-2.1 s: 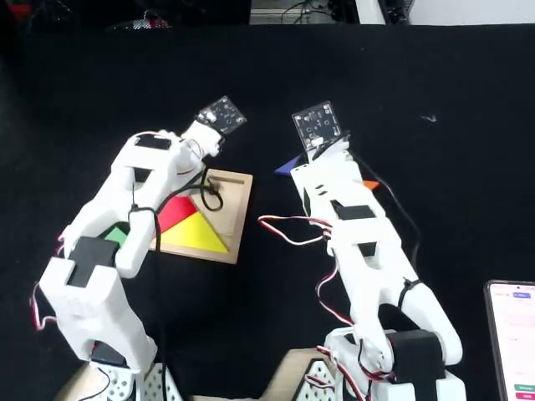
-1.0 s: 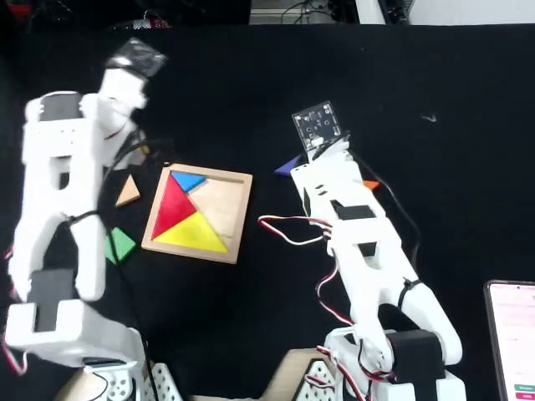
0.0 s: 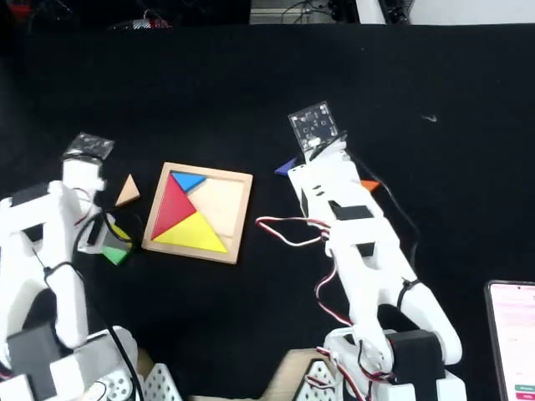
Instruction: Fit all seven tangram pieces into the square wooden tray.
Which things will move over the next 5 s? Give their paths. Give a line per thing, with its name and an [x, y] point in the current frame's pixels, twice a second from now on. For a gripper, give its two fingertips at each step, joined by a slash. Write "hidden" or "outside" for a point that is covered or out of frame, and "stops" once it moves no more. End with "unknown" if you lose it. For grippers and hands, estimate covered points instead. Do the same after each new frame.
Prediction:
left gripper: [105, 251]/[129, 242] [119, 258]/[145, 257] [112, 255]/[139, 260] [107, 246]/[133, 254] [102, 236]/[125, 244] [102, 225]/[122, 230] [128, 207]/[149, 212] [171, 195]/[190, 202] [185, 190]/[203, 199] [191, 190]/[208, 200] [195, 195]/[212, 203]

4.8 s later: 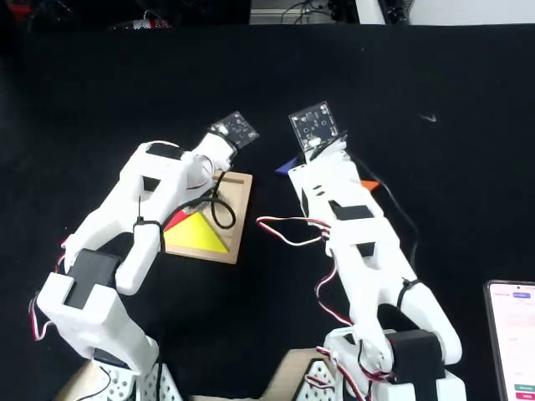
green square piece: hidden [213, 189] hidden hidden hidden hidden hidden [209, 199] [208, 199] [204, 197] [202, 195]
left gripper: [192, 190]/[209, 200] [199, 202]/[216, 207] [200, 192]/[217, 199] [211, 190]/[226, 196] [203, 200]/[218, 202] [202, 198]/[217, 199] [204, 193]/[218, 194] [205, 187]/[220, 188] [212, 206]/[231, 205] [204, 206]/[222, 204] [205, 183]/[220, 182]

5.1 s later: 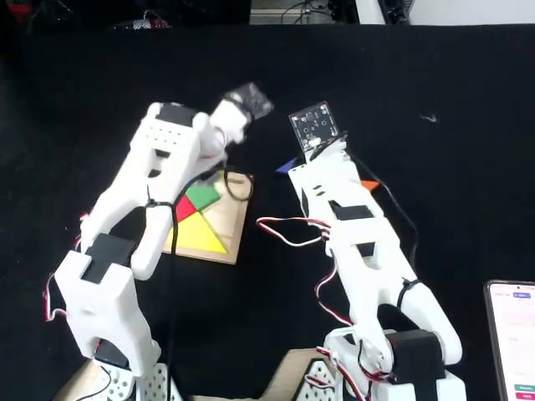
square wooden tray: [197, 213] [197, 215] [200, 223] [205, 234] stops
large red triangle: [173, 208] [172, 209] [174, 219] [178, 235] stops
large yellow triangle: [193, 234] [193, 236] [198, 244] [205, 256] stops
small blue triangle: hidden [186, 180] [184, 188] [182, 203] stops
green square piece: [202, 195] [202, 195] [202, 202] [202, 213] stops
orange parallelogram: [351, 189] [351, 189] [351, 189] [351, 189] hidden [351, 189] [350, 189] [349, 190] [348, 190] [311, 192] [259, 223]
left gripper: [206, 178]/[220, 176] [188, 170]/[201, 167] [172, 164]/[186, 157] [157, 158]/[174, 148] [132, 195]/[150, 180] [126, 208]/[139, 203] [125, 208]/[137, 206] [125, 207]/[137, 205] [125, 206]/[136, 203] [109, 212]/[121, 209] [86, 222]/[98, 219]
right gripper: [313, 204]/[324, 200] [313, 204]/[324, 200] [313, 204]/[324, 200] [313, 204]/[324, 200] [325, 199]/[336, 192] [342, 198]/[354, 180] [346, 199]/[357, 178] [347, 200]/[356, 180] [347, 200]/[355, 181] [306, 198]/[319, 182] [246, 220]/[266, 212]

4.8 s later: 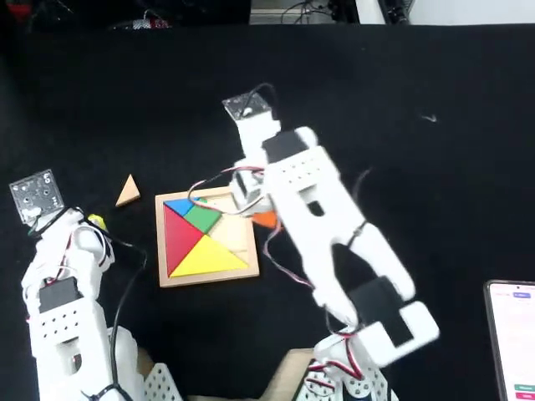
orange parallelogram: [266, 215] [248, 235] [237, 241] stops
purple triangle: hidden [300, 168] [300, 168] [300, 168] [300, 168] [300, 168] hidden [300, 168] [301, 166] [298, 155] [263, 151]
right gripper: [253, 212]/[273, 204] [236, 231]/[256, 225] [224, 239]/[245, 232] [224, 238]/[247, 232] [223, 236]/[247, 230] [228, 224]/[251, 217] [267, 187]/[288, 176] [290, 182]/[305, 159] [297, 178]/[308, 156] [295, 165]/[304, 146] [259, 160]/[272, 141]

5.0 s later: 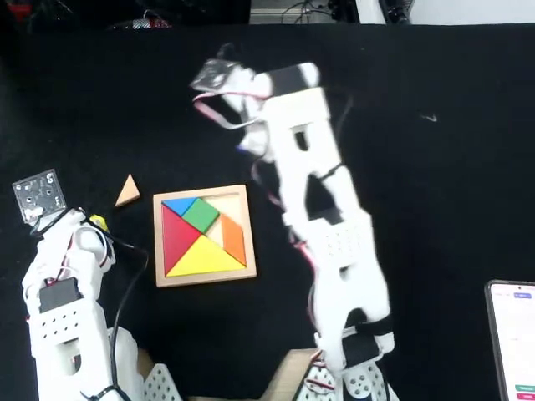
purple triangle: [263, 151] [241, 195] [230, 200] [229, 201] stops
left gripper: [88, 221]/[99, 218] [84, 223]/[95, 220] [84, 223]/[95, 220] [85, 223]/[96, 219] [85, 222]/[97, 219] [97, 229]/[109, 224] [117, 226]/[129, 218] [129, 206]/[141, 194] [126, 197]/[138, 181] [112, 181]/[119, 167] [124, 185]/[134, 169]
right gripper: [259, 160]/[272, 141] [231, 203]/[246, 186] [221, 206]/[237, 190] [219, 205]/[236, 188] [217, 204]/[235, 186] [240, 201]/[258, 184] [294, 205]/[309, 194] [318, 218]/[333, 212] [316, 221]/[331, 215] stops

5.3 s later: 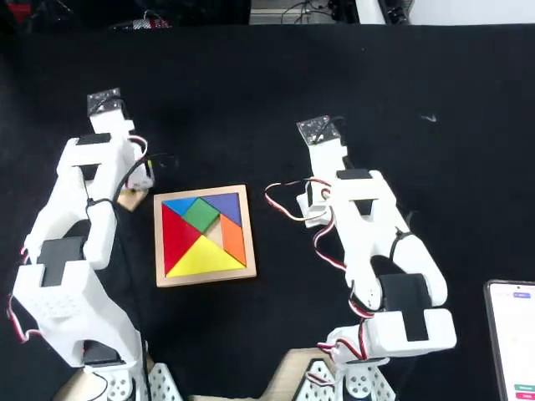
small tan triangle: [132, 199] [124, 232] [122, 239] stops
left gripper: [135, 190]/[148, 173] [134, 227]/[149, 208] [124, 240]/[144, 219] [112, 248]/[137, 223] [100, 255]/[130, 227] [104, 244]/[132, 221] [107, 234]/[134, 216] [128, 226]/[149, 204] [112, 238]/[123, 212] [109, 244]/[127, 226] [109, 243]/[124, 227]

